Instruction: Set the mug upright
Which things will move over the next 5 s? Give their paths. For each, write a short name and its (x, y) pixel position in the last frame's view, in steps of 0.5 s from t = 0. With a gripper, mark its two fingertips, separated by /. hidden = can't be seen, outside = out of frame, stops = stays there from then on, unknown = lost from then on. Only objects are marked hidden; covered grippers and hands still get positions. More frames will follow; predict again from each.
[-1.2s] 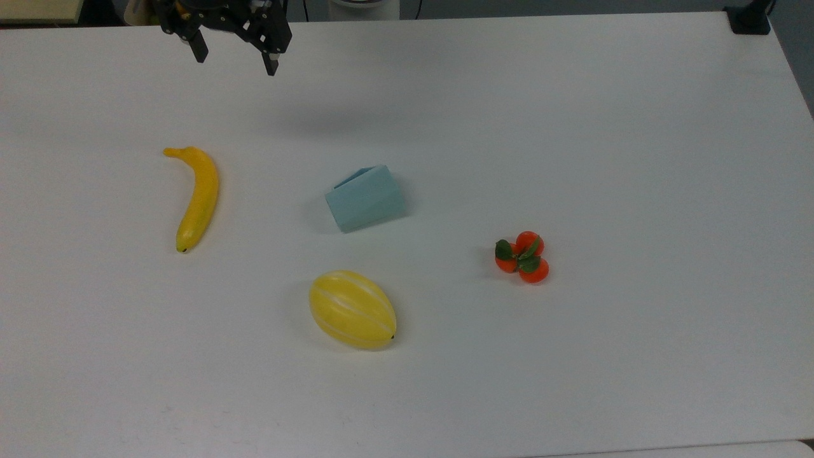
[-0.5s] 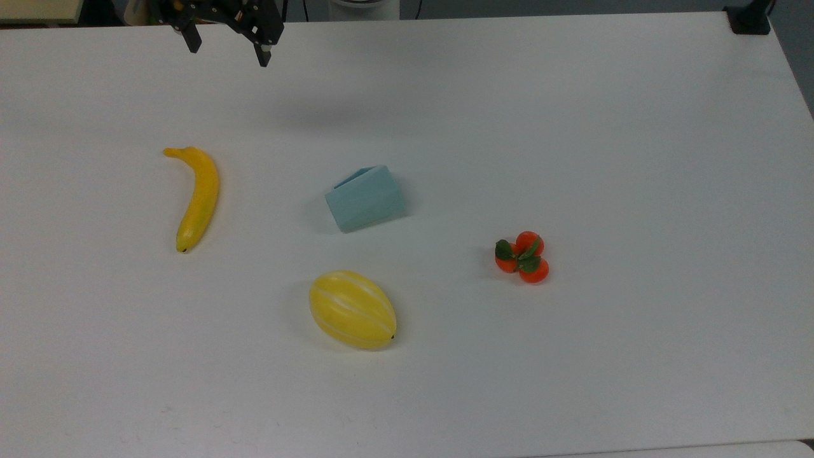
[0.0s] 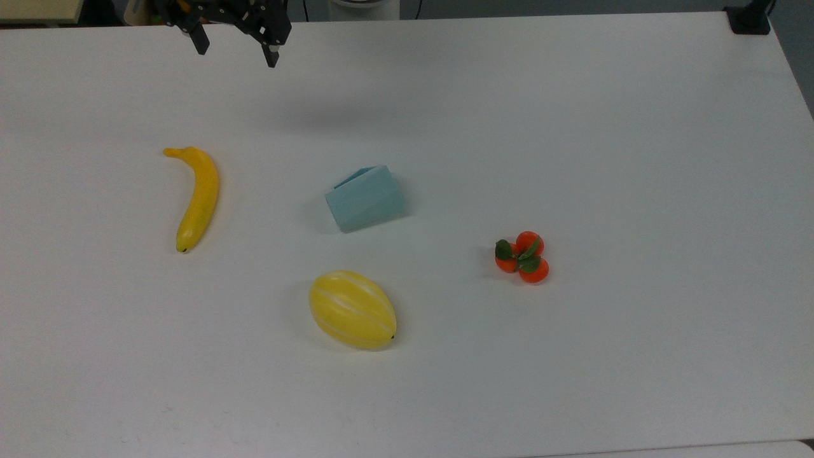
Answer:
teal hexagonal mug: (366, 198) (366, 198) (366, 198) (366, 198) (366, 198) (366, 199) (365, 199) (395, 191) (385, 168) (362, 165) (357, 174)
gripper: (208, 50)/(272, 62) (265, 58)/(333, 68) (355, 111)/(414, 115) (379, 151)/(424, 155) (375, 173)/(409, 178) (373, 187)/(386, 189) (373, 186)/(383, 188) (383, 174)/(385, 175) (364, 153)/(367, 154) (333, 158)/(335, 158) (328, 171)/(333, 170)

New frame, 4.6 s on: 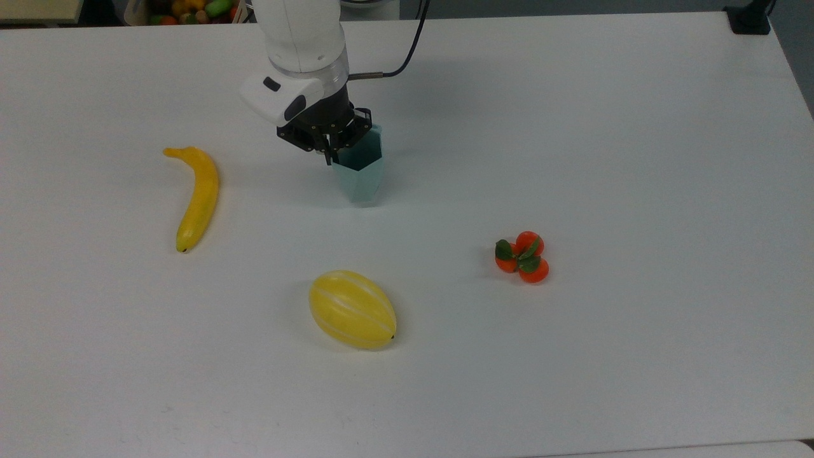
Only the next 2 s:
teal hexagonal mug: (359, 165) (357, 175) (355, 182) stops
gripper: (331, 160)/(333, 160) (327, 171)/(335, 170) (316, 171)/(347, 169) (287, 136)/(348, 136) (243, 66)/(308, 74)

